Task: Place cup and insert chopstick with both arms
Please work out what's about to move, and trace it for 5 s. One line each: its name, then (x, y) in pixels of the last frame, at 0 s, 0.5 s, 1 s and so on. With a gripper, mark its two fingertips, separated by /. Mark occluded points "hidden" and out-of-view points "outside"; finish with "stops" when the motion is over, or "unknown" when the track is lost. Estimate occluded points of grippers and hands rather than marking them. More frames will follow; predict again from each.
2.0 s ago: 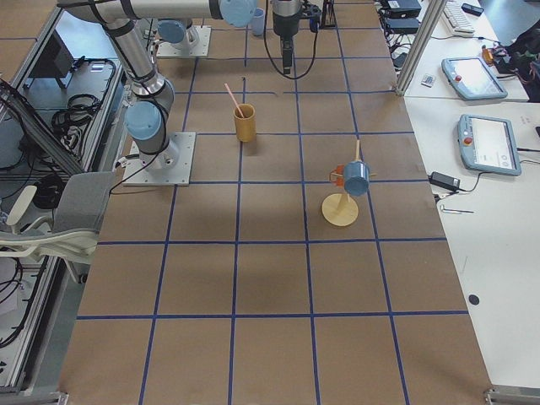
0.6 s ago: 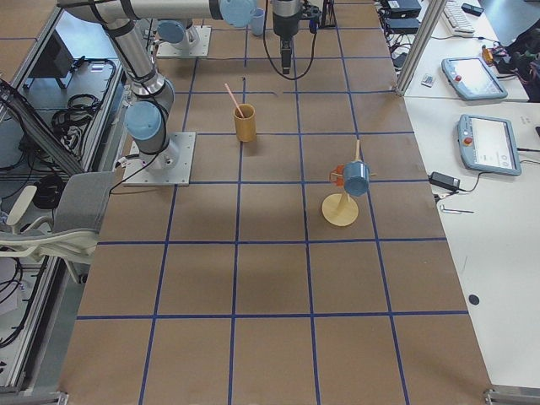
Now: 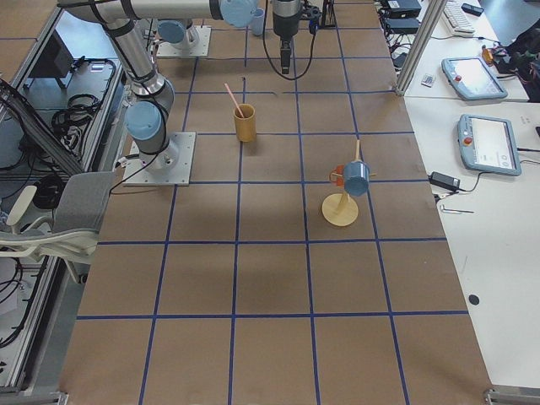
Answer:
light blue cup: (257, 22) (257, 22) hidden hidden (257, 22) (257, 21) (261, 19) (269, 21) (278, 38) (287, 54) (296, 70)
robot's left gripper: outside outside outside outside/(258, 4) (259, 5)/(258, 12) (258, 9)/(257, 15) (259, 14)/(259, 14) (270, 8)/(270, 8) (269, 25)/(269, 25) (270, 47)/(270, 48) (294, 59)/(295, 59)
robot's right gripper: (287, 55)/(286, 73) (286, 59)/(285, 77) (269, 77)/(267, 94) (247, 87)/(240, 102) (246, 87)/(234, 100) (238, 92)/(228, 100) (235, 90)/(225, 96) stops

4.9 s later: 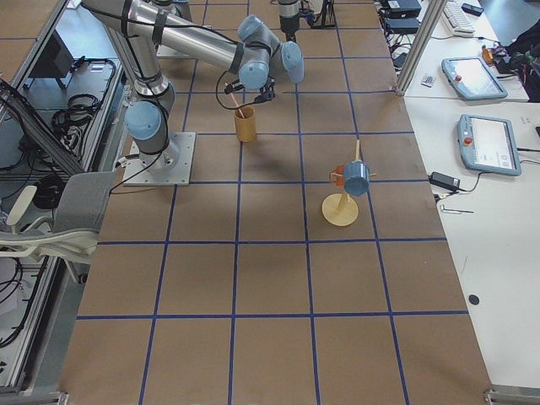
light blue cup: (295, 69) (300, 73) (304, 77) stops
pink chopstick: (238, 106) (240, 107) (242, 107) (246, 101) (252, 88) (267, 73) (285, 56) (303, 39) hidden hidden hidden
robot's left gripper: (293, 57)/(293, 58) (302, 67)/(302, 67) (302, 70)/(303, 71) (303, 66)/(305, 72) (308, 35)/(312, 45) outside/(307, 5) outside stops
robot's right gripper: (233, 89)/(225, 92) (232, 89)/(226, 92) (232, 88)/(231, 88) (236, 78)/(235, 79) (243, 63)/(241, 64) (255, 39)/(253, 40) (273, 9)/(271, 10) (297, 2)/(295, 3) (307, 15)/(305, 16) (306, 20)/(304, 20) (303, 25)/(300, 26)

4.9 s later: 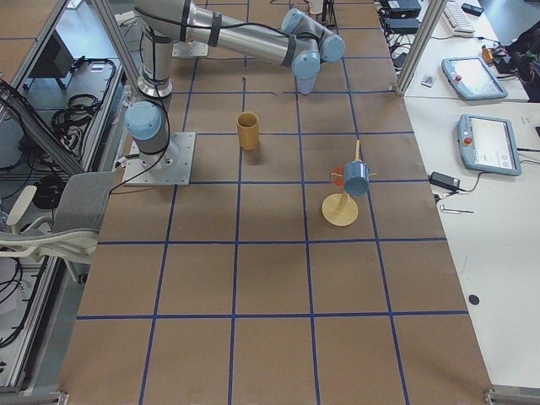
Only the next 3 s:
robot's right gripper: (303, 25)/(300, 25) (309, 24)/(295, 28) (314, 28)/(294, 34) (314, 38)/(293, 49) (293, 62)/(282, 76) (286, 63)/(280, 77) (281, 55)/(281, 71)

